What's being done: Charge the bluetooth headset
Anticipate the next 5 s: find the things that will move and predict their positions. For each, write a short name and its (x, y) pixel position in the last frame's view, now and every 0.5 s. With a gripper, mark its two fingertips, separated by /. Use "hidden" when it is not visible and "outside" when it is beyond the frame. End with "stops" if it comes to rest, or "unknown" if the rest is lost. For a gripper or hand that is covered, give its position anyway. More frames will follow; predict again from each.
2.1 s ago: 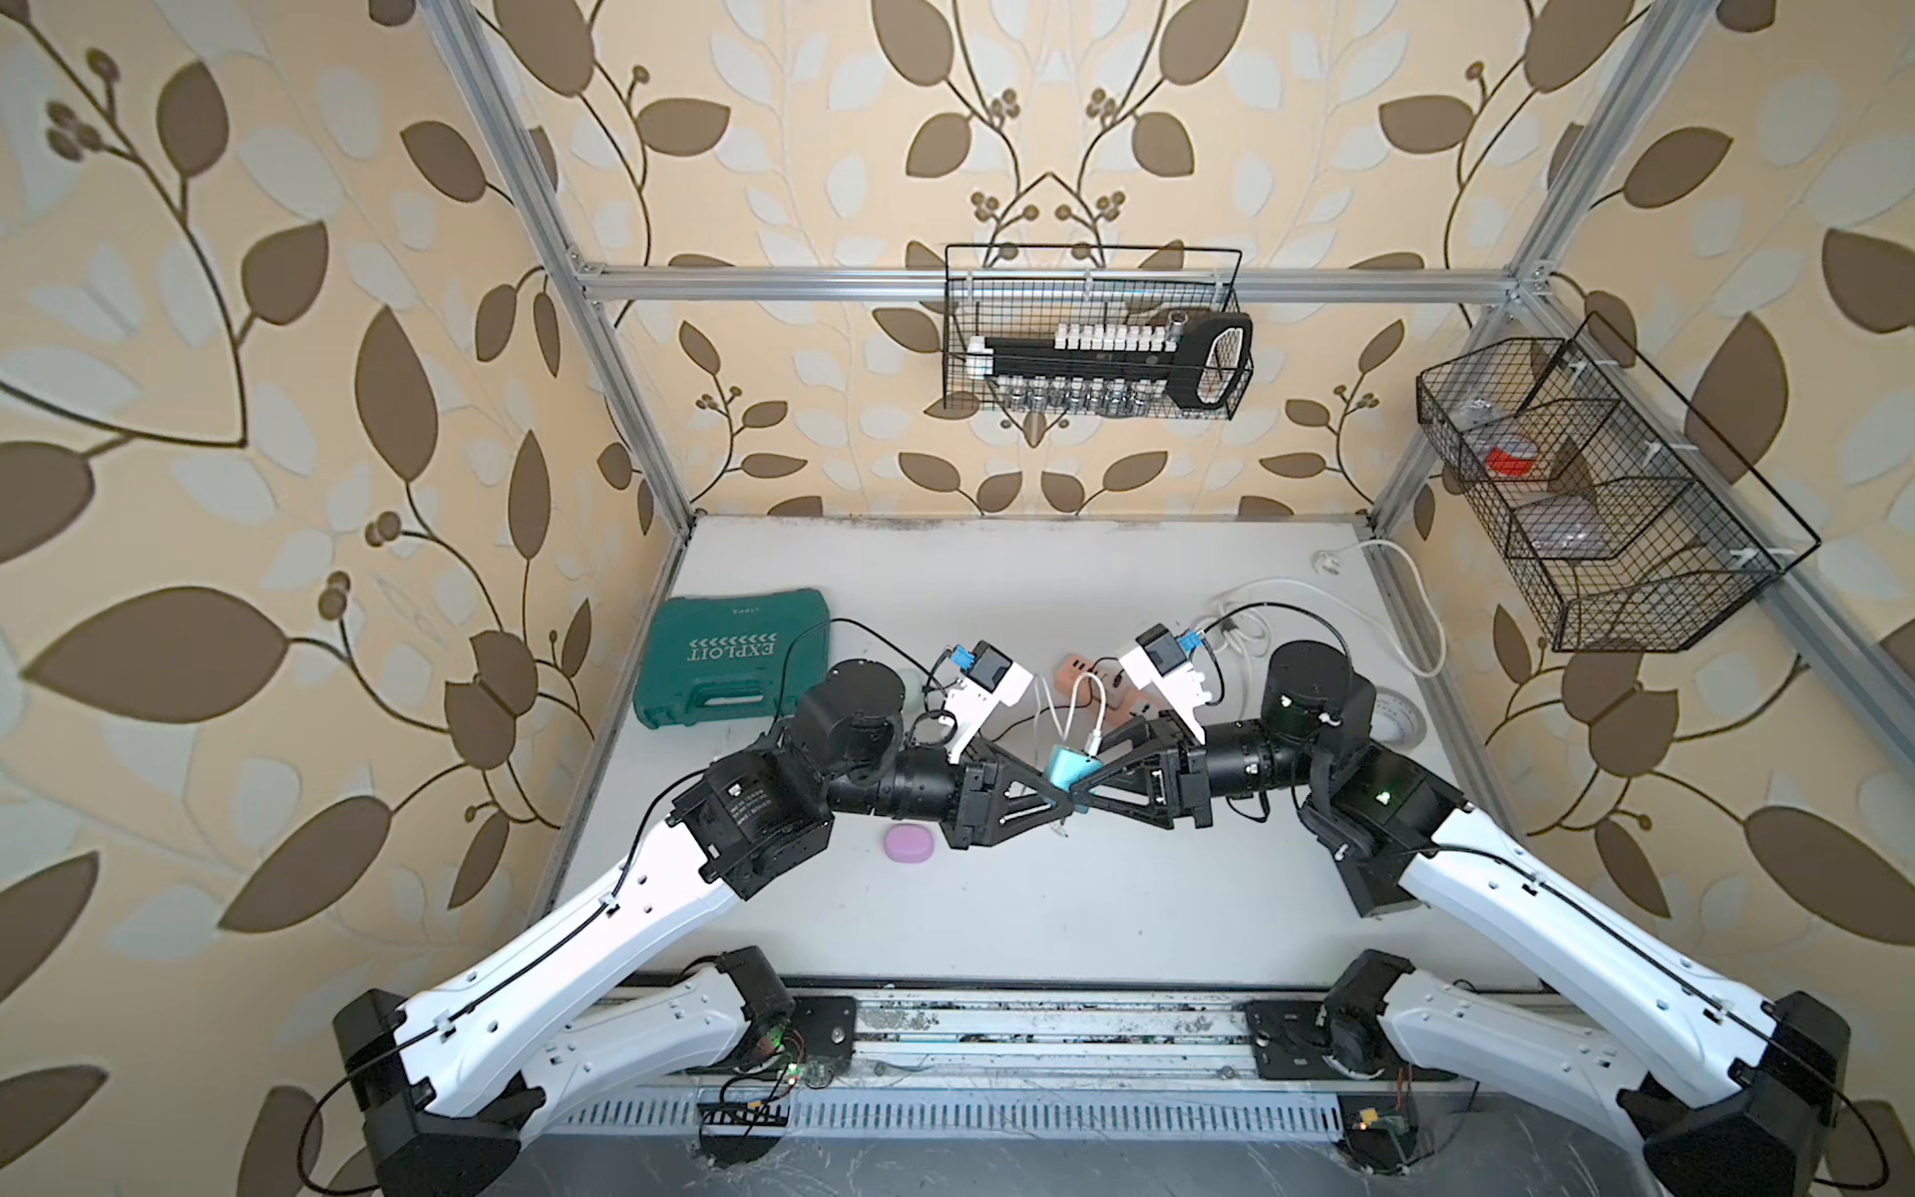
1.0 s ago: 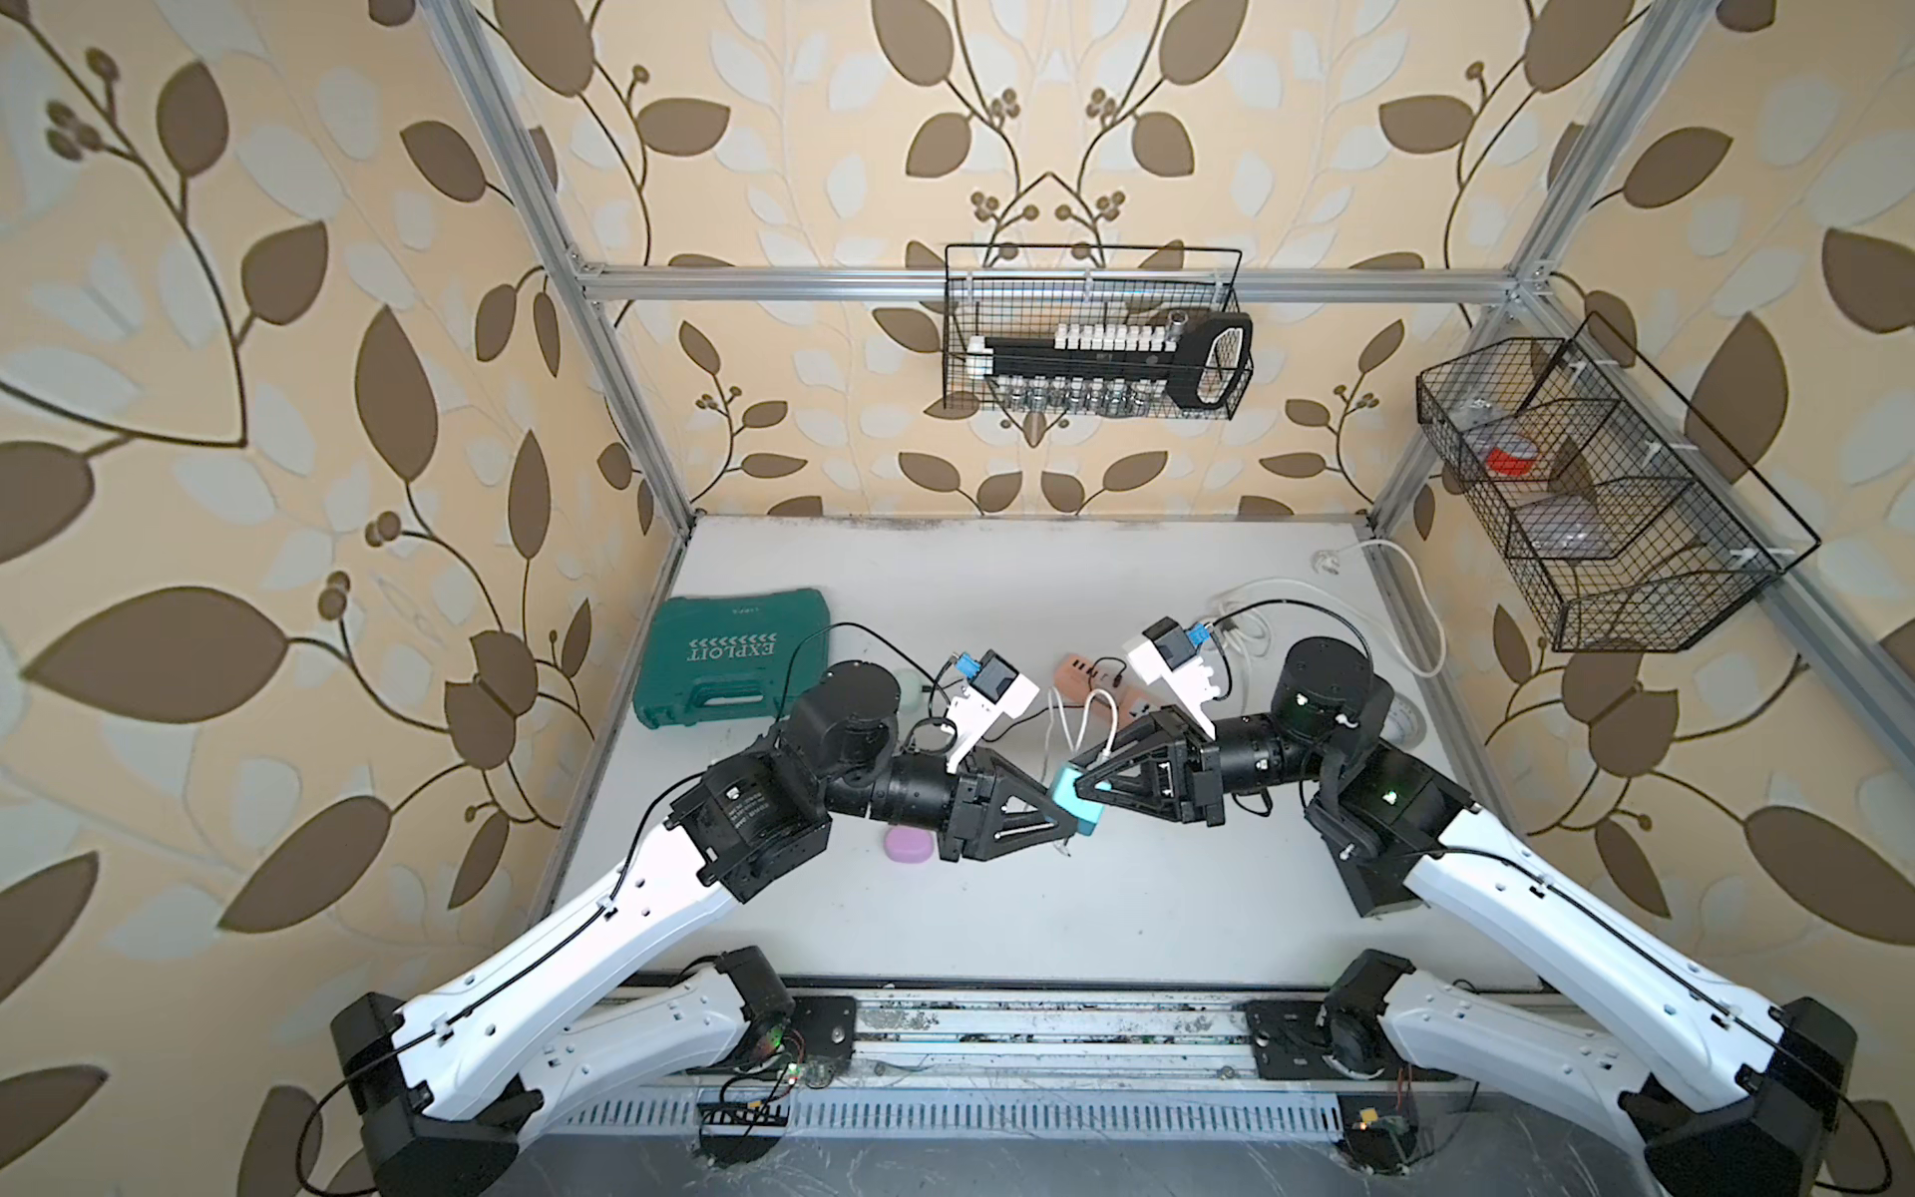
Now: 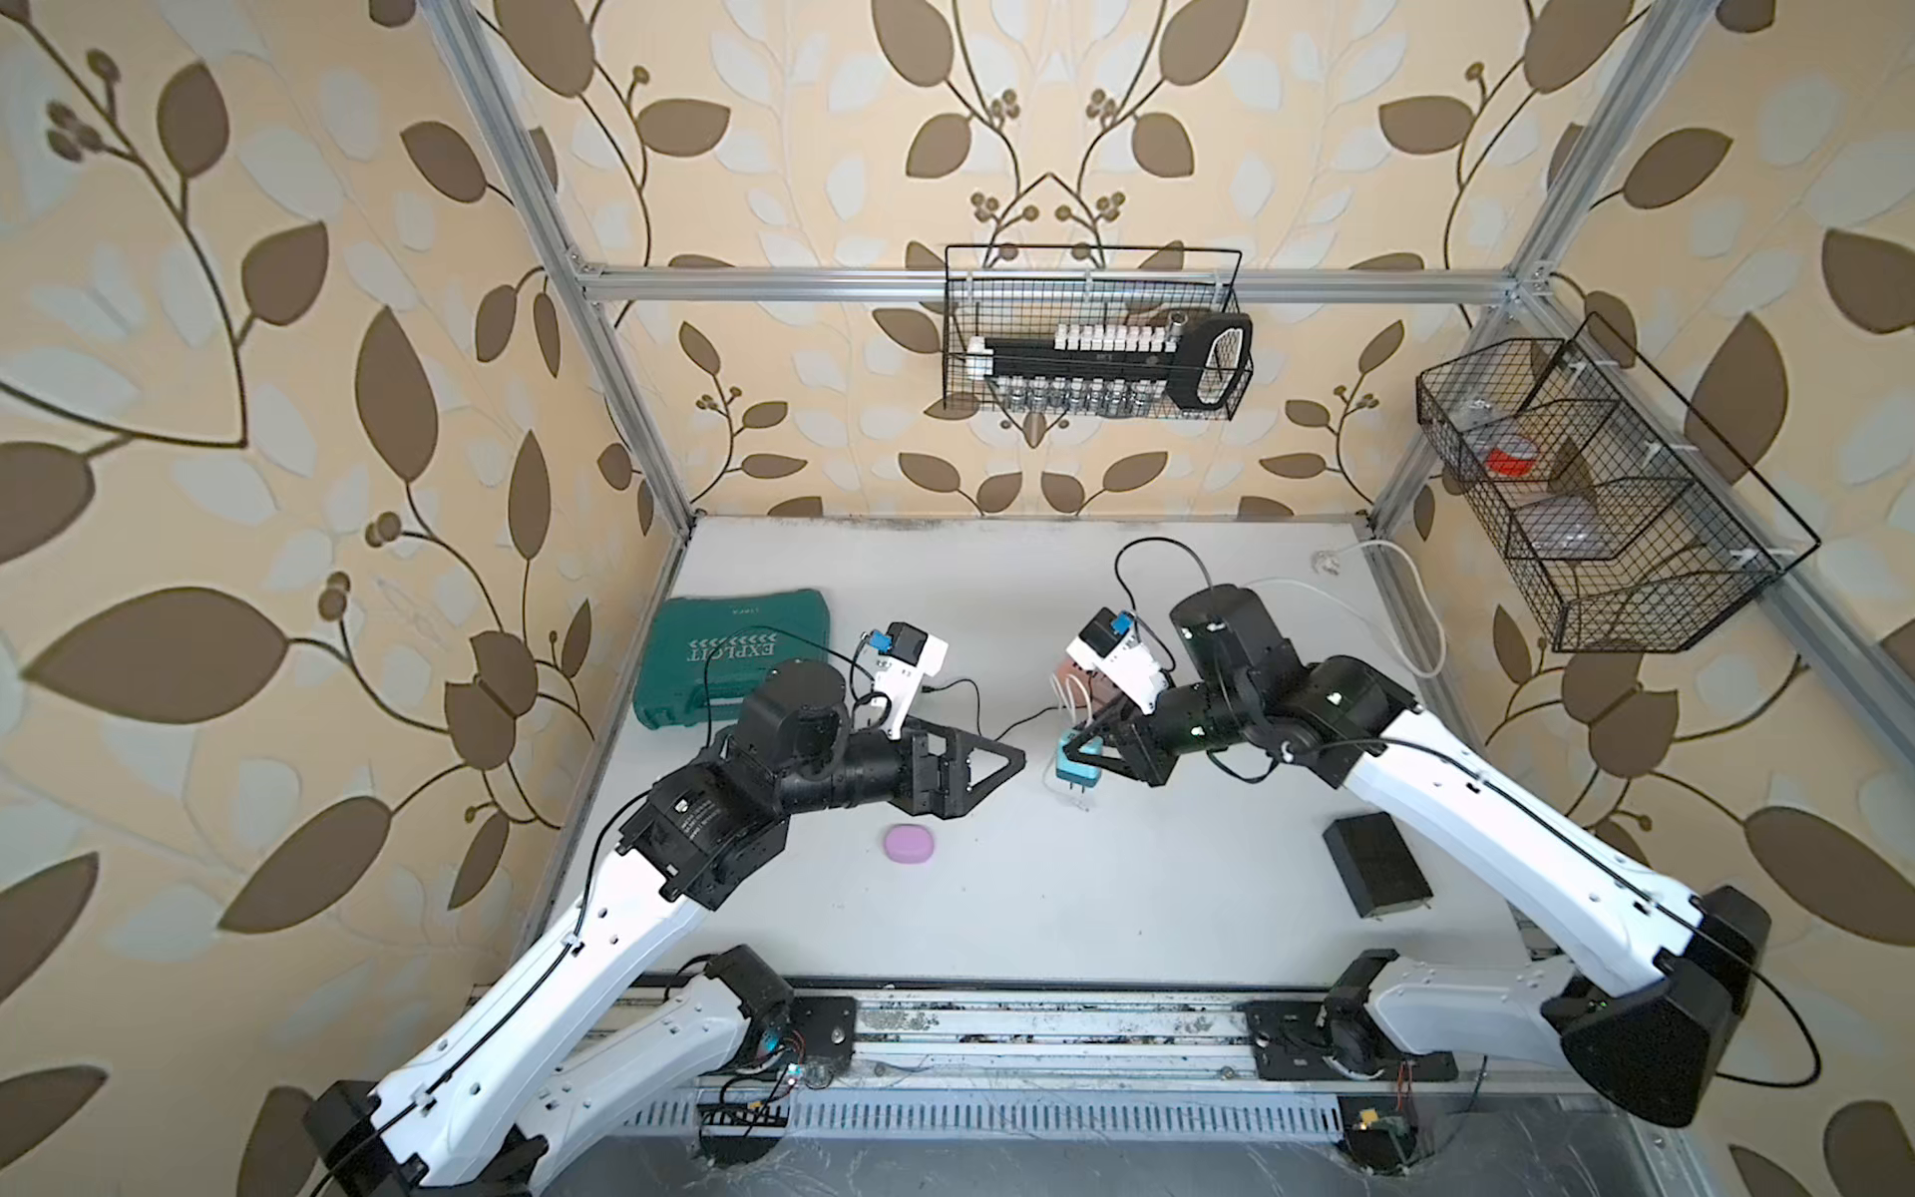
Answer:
teal USB charger: (1077, 769) (1083, 706) (1125, 705) (1155, 688) (1149, 687) (1147, 691) (1152, 697) (1158, 697) (1167, 694) (1158, 694) (1147, 695)
white charging cable: (1071, 706) (1050, 664) (1049, 729) (1059, 727) (1068, 723) (1071, 723) (1075, 724) stops
robot's right gripper: (1068, 750)/(1078, 738) (1072, 696)/(1083, 683) (1126, 713)/(1138, 702) (1146, 683)/(1160, 672) (1137, 690)/(1149, 679) (1145, 698)/(1156, 685) (1139, 701)/(1149, 688) (1151, 698)/(1161, 686) (1161, 691)/(1172, 680) (1156, 696)/(1167, 684) (1142, 698)/(1152, 686)

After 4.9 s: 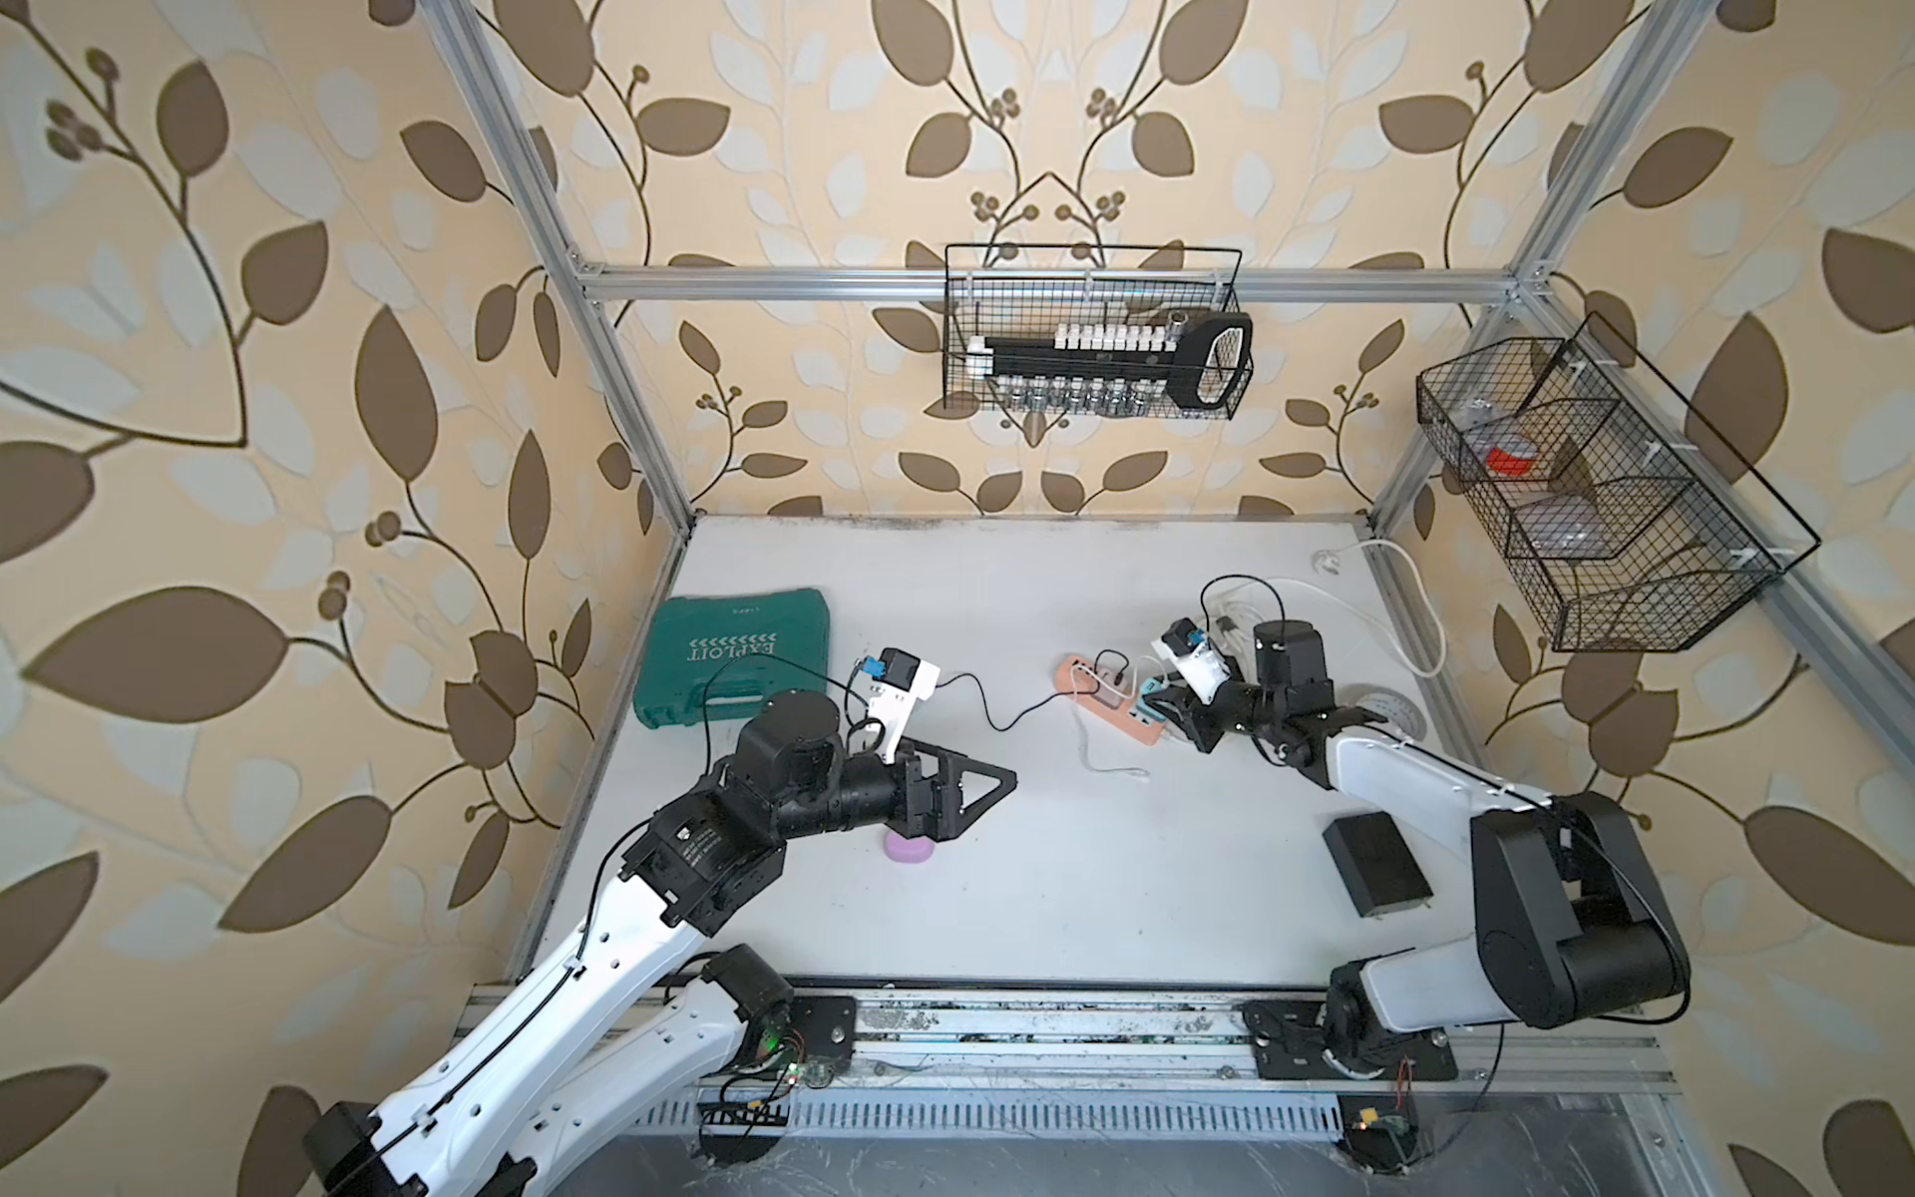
teal USB charger: (1152, 697) (1128, 688) (1104, 682) (1092, 671) (1089, 670) (1093, 675) (1090, 675) (1090, 675) (1092, 678) (1071, 694) (1046, 729)
white charging cable: (1089, 727) (1086, 727) (1068, 715) (1062, 709) (1058, 706) (1057, 706) (1054, 704) (1056, 702) (1059, 691) (1053, 658) (1040, 683)
salmon-orange power strip: (1107, 697) (1104, 694) (1083, 685) (1072, 676) (1067, 672) stops
robot's left gripper: (968, 762)/(1014, 779) (968, 762)/(1014, 779) (964, 762)/(1012, 778) (966, 762)/(1014, 777) (967, 763)/(1015, 776) (966, 762)/(1014, 777) (965, 762)/(1013, 777) (963, 764)/(1011, 779) (972, 760)/(1016, 768) (995, 755)/(1033, 755) (1014, 734)/(1039, 739)
robot's right gripper: (1146, 698)/(1156, 686) (1122, 696)/(1131, 683) (1099, 686)/(1108, 672) (1079, 668)/(1089, 656) (1086, 669)/(1099, 659) (1094, 671)/(1108, 662) (1083, 670)/(1096, 661) (1077, 666)/(1089, 656) (1088, 658)/(1101, 648) (1069, 684)/(1079, 675) (1045, 725)/(1049, 714)

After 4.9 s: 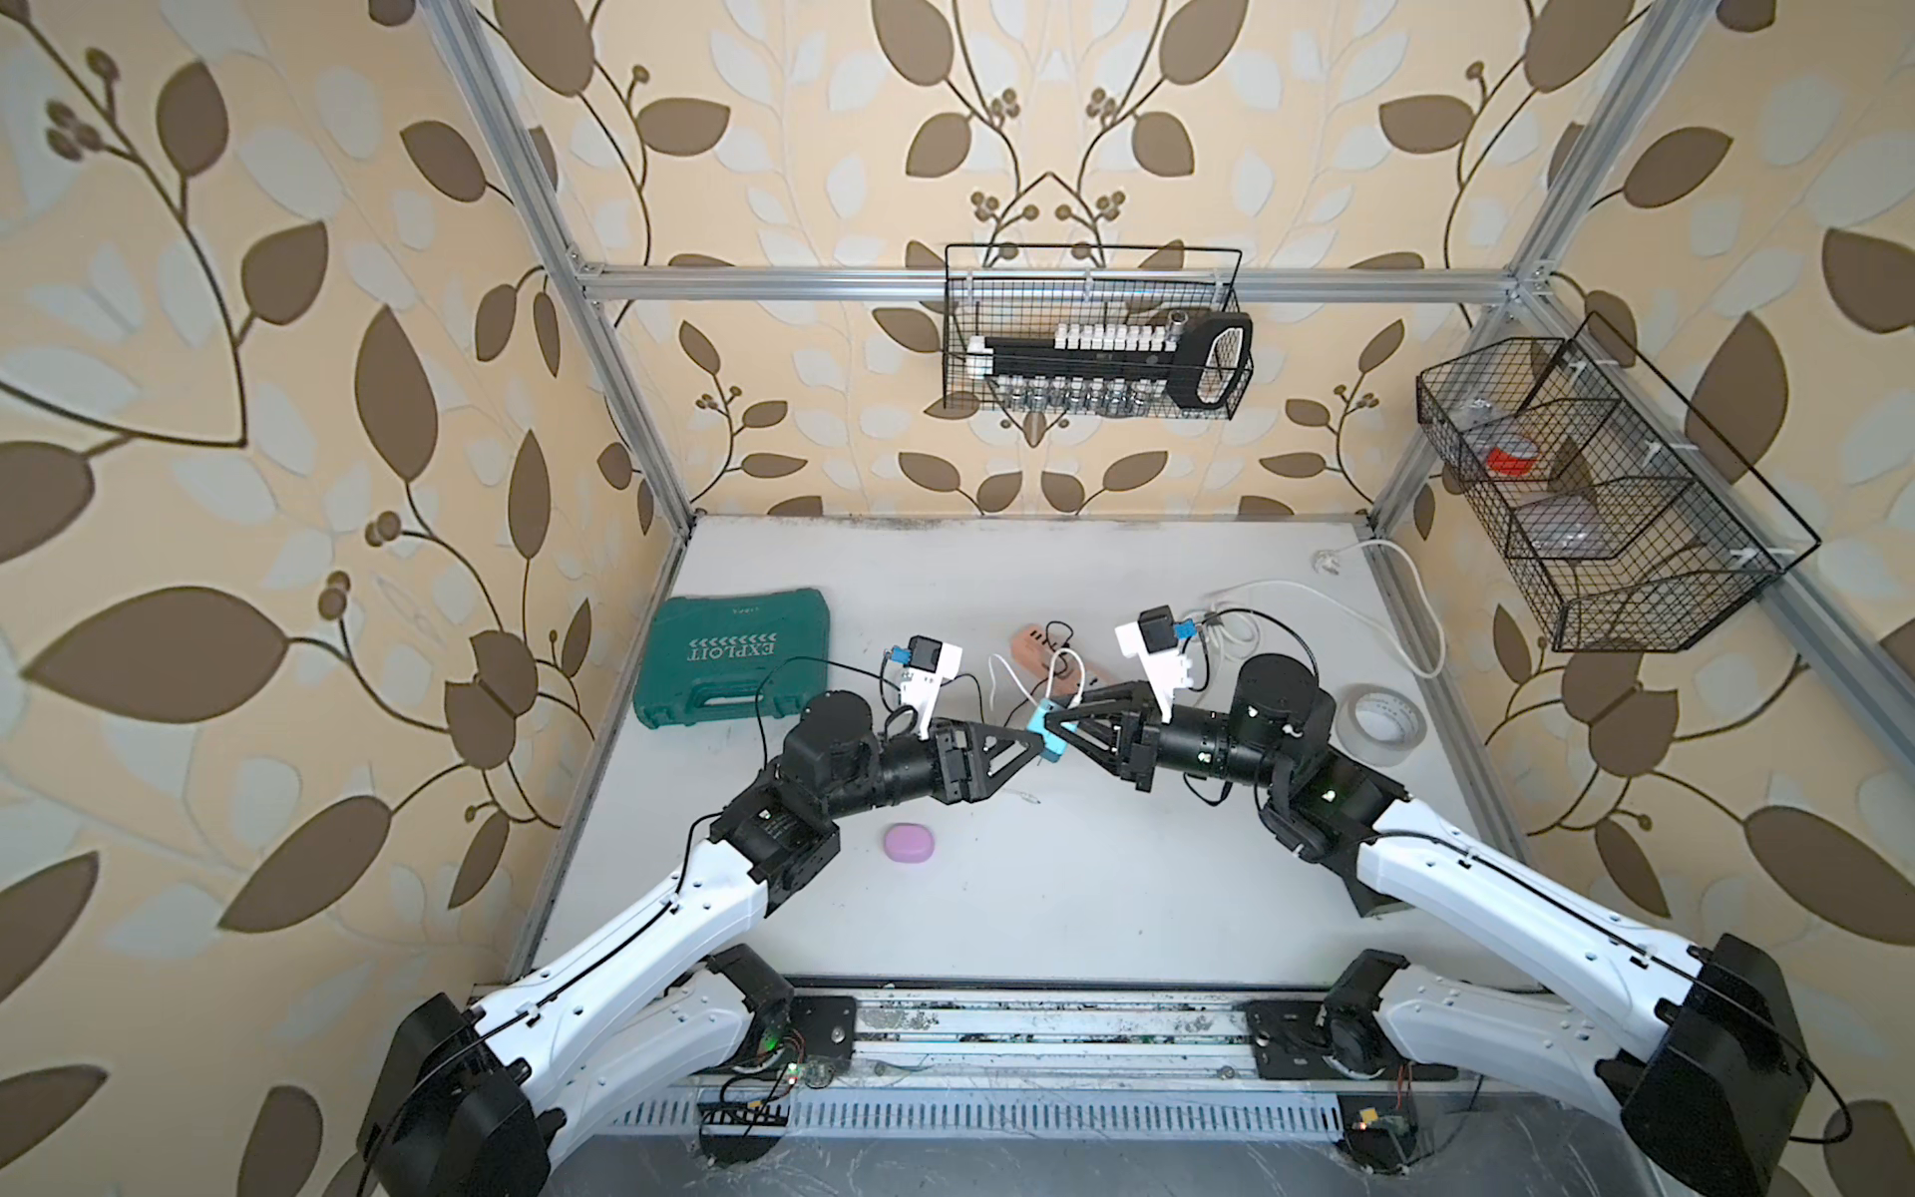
teal USB charger: (1047, 727) (1041, 733) (1040, 734) (1045, 751) (1047, 765) (1045, 773) (1050, 766) (1061, 719) (1072, 722) (1082, 726) (1096, 698)
white charging cable: (1041, 682) (1038, 685) (1040, 685) (1050, 697) (1060, 708) (1066, 716) (1071, 710) (1076, 680) (1055, 700) (1035, 719) (1030, 721)
robot's left gripper: (1011, 735)/(1040, 740) (1031, 734)/(1042, 740) (1034, 740)/(1040, 746) (1033, 758)/(1039, 764) (1037, 769)/(1041, 776) (1038, 776)/(1042, 783) (1041, 778)/(1044, 787) (987, 764)/(1026, 778) stops
robot's right gripper: (1047, 720)/(1052, 709) (1041, 720)/(1044, 711) (1039, 731)/(1045, 714) (1089, 693)/(1096, 677) (1077, 768)/(1073, 748) (1048, 778)/(1045, 765) (1048, 774)/(1047, 767) (1056, 709)/(1063, 697) (996, 708)/(1003, 695) (1071, 727)/(1080, 714) (1088, 690)/(1099, 677)

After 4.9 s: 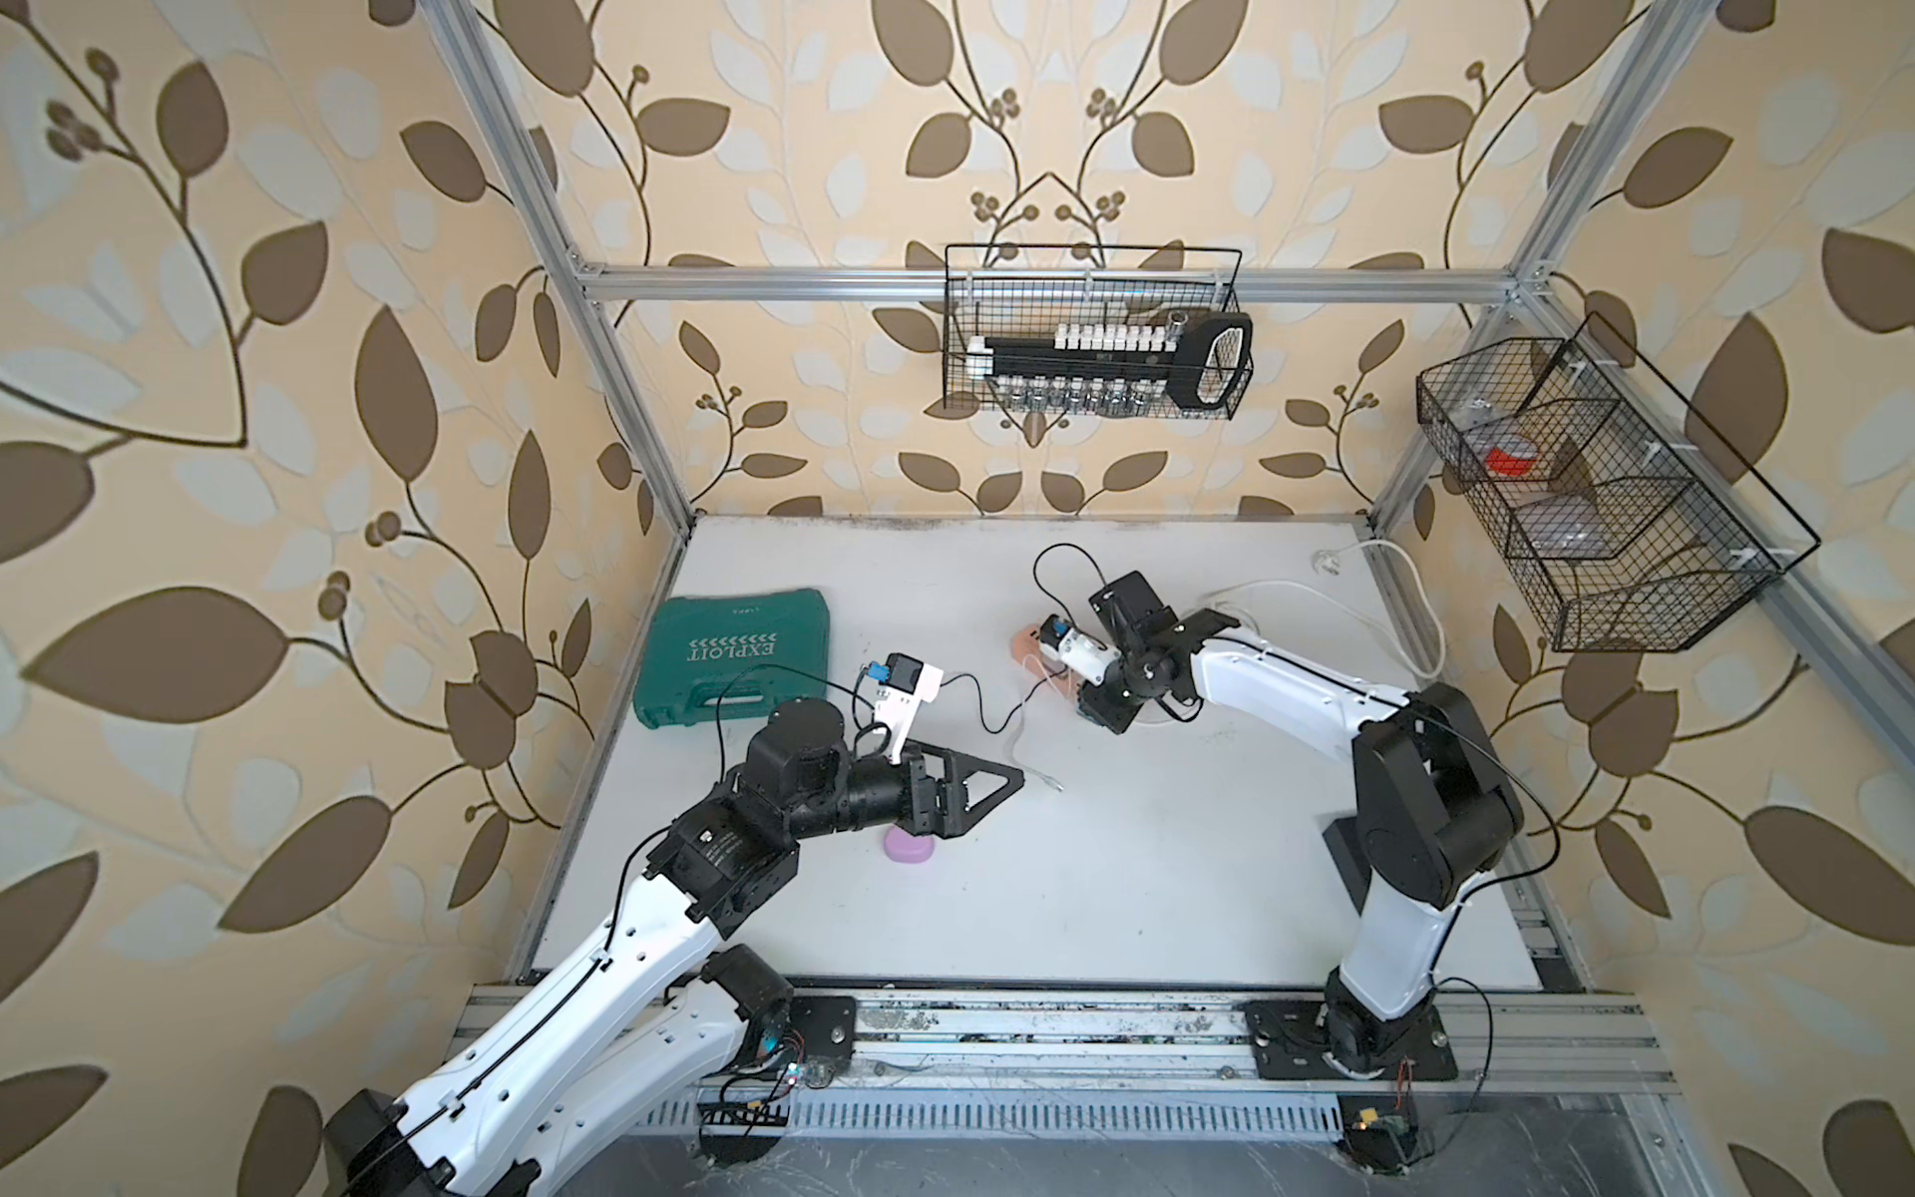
robot's left gripper: (977, 763)/(1020, 777) (977, 765)/(1020, 778) (976, 767)/(1020, 780) (975, 767)/(1020, 780) (975, 767)/(1019, 780) (975, 767)/(1019, 780) (974, 768)/(1019, 782) (972, 767)/(1018, 780) (971, 768)/(1017, 781) (953, 775)/(1006, 780) (929, 786)/(987, 781)
robot's right gripper: (1086, 708)/(1095, 695) (1094, 672)/(1105, 660) (1082, 676)/(1093, 664) (1084, 679)/(1094, 668) (1079, 686)/(1089, 675) (1077, 687)/(1087, 674) (1077, 687)/(1087, 675) (1080, 703)/(1097, 685) (1093, 673)/(1117, 650) (1111, 684)/(1139, 657) (1078, 767)/(1101, 741)

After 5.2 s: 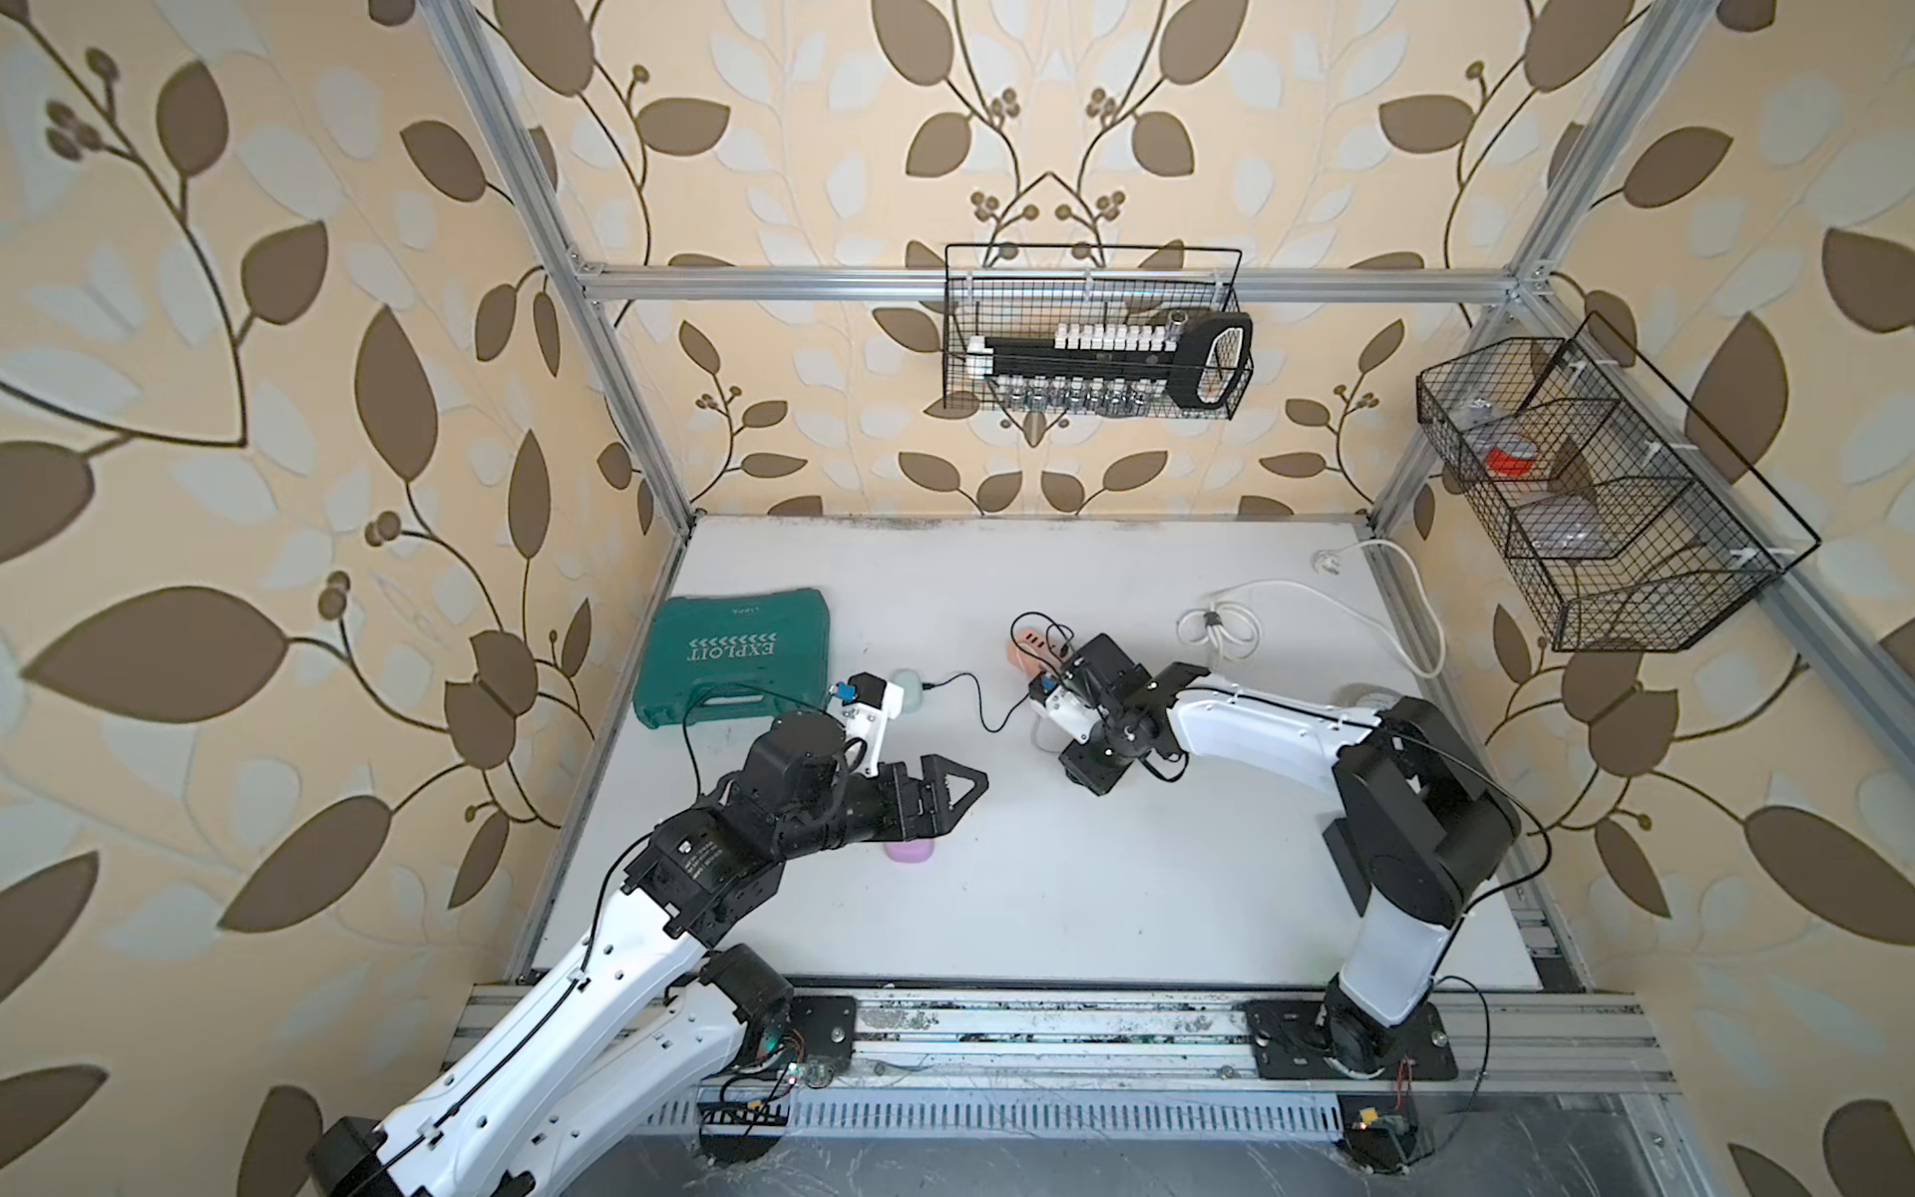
white charging cable: (1041, 718) (1041, 718) (1041, 718) (1036, 720) (1020, 724) (1012, 691) (1009, 680) (1008, 676) (1006, 675) (1012, 702) (1014, 735)
robot's left gripper: (926, 787)/(985, 781) (922, 790)/(981, 784) (920, 789)/(979, 784) (915, 792)/(970, 786) (953, 776)/(990, 769) (975, 754)/(1000, 749) (998, 733)/(1010, 729) (1006, 722)/(1012, 721) (1007, 718)/(1009, 718) (993, 758)/(995, 758) (984, 821)/(986, 821)
robot's right gripper: (1072, 777)/(1093, 752) (1051, 761)/(1069, 740) (1044, 763)/(1048, 757) (1022, 749)/(1023, 749) (1003, 730)/(1005, 730) (1003, 699)/(1004, 700) (1003, 691)/(1004, 691) (1002, 686)/(1002, 686) (998, 686)/(1005, 691) (1051, 718)/(1070, 705) (1028, 754)/(1029, 726)

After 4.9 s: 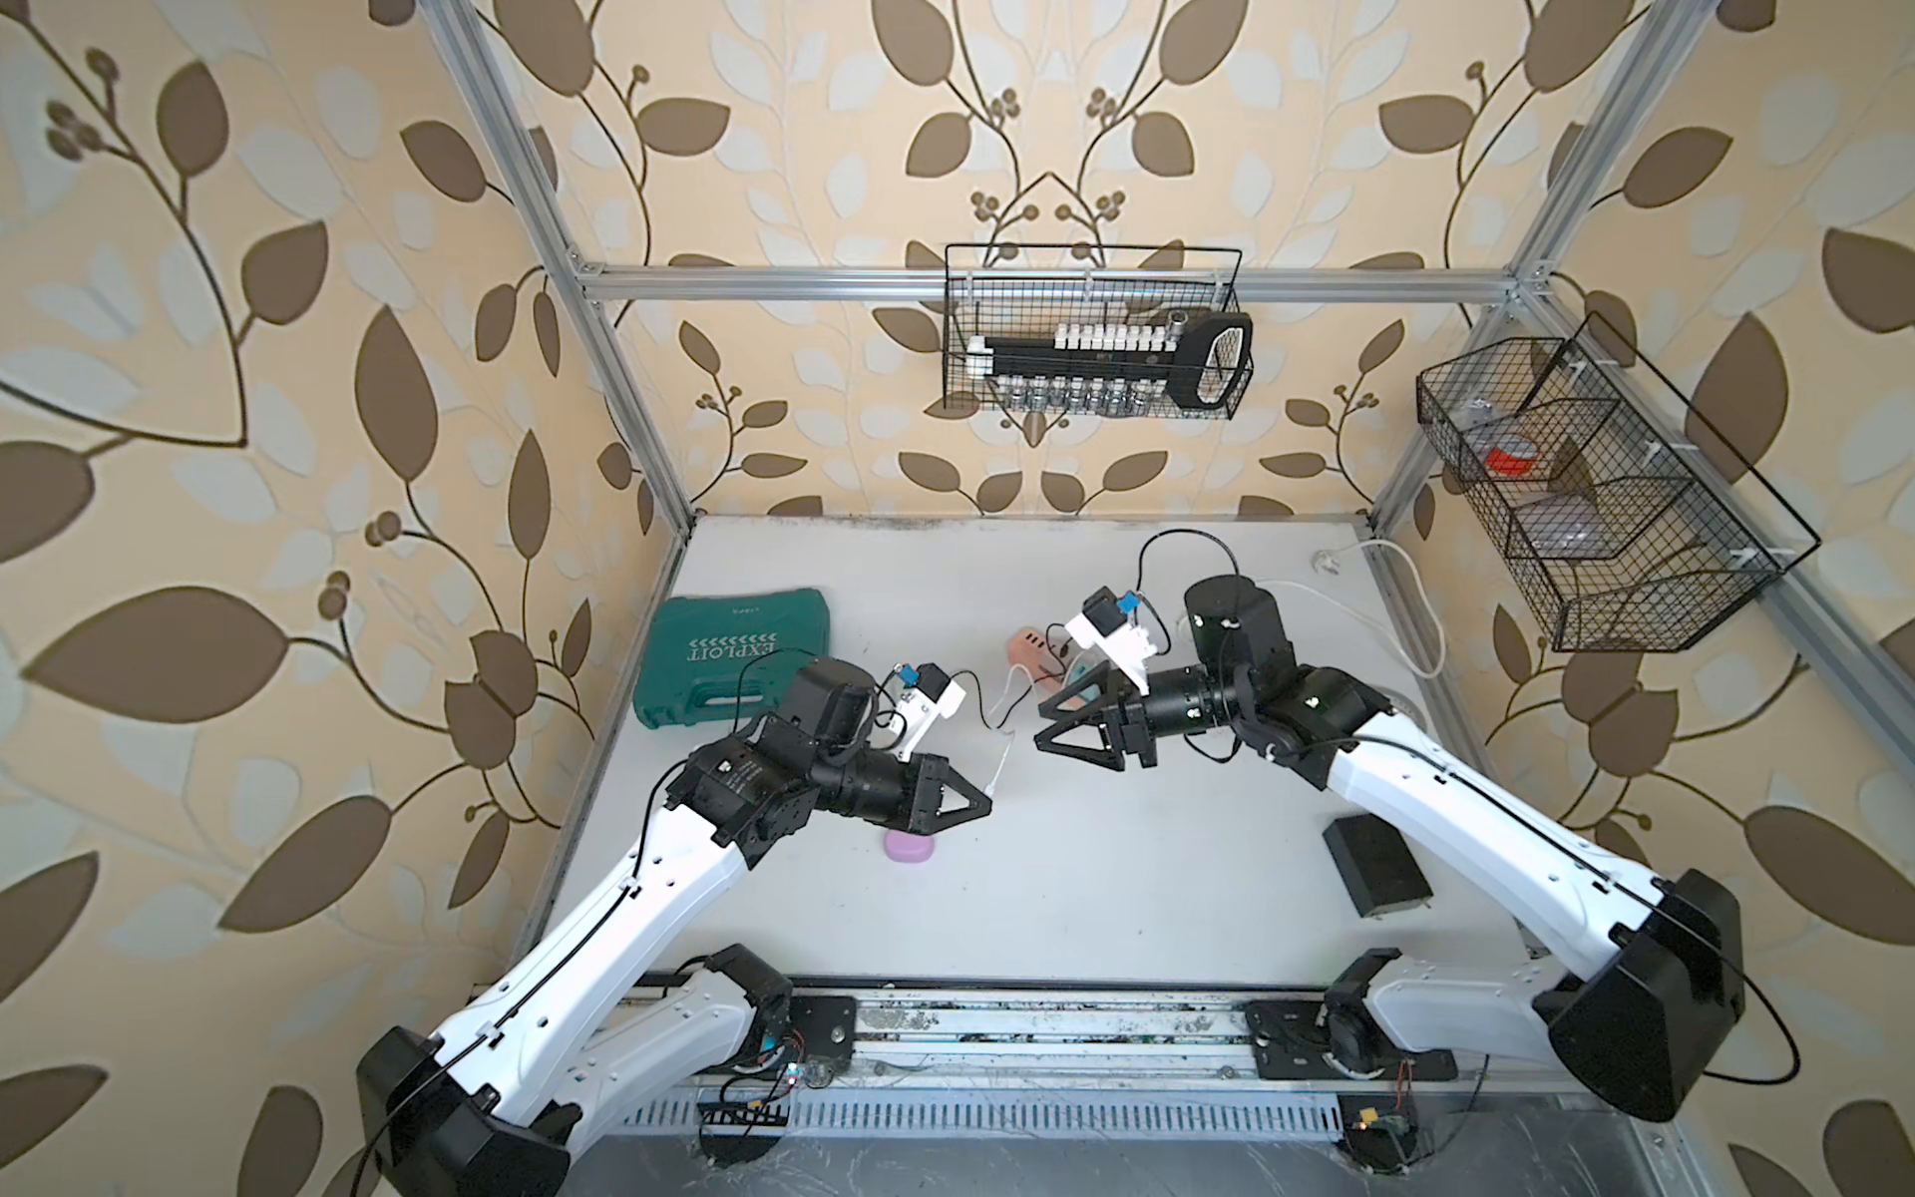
robot's left gripper: (986, 806)/(988, 807) (985, 833)/(987, 834) (984, 838)/(986, 839) (983, 841)/(985, 842) (964, 829)/(991, 840) (897, 812)/(961, 814) (873, 906)/(944, 868) (901, 863)/(965, 823) (896, 822)/(961, 786) (890, 834)/(956, 799) (904, 813)/(970, 787)
robot's right gripper: (1037, 741)/(1043, 714) (996, 794)/(991, 765) (1007, 828)/(997, 801) (990, 835)/(985, 821) (994, 820)/(993, 818) (1017, 777)/(1017, 776) (1023, 762)/(1023, 761) stops

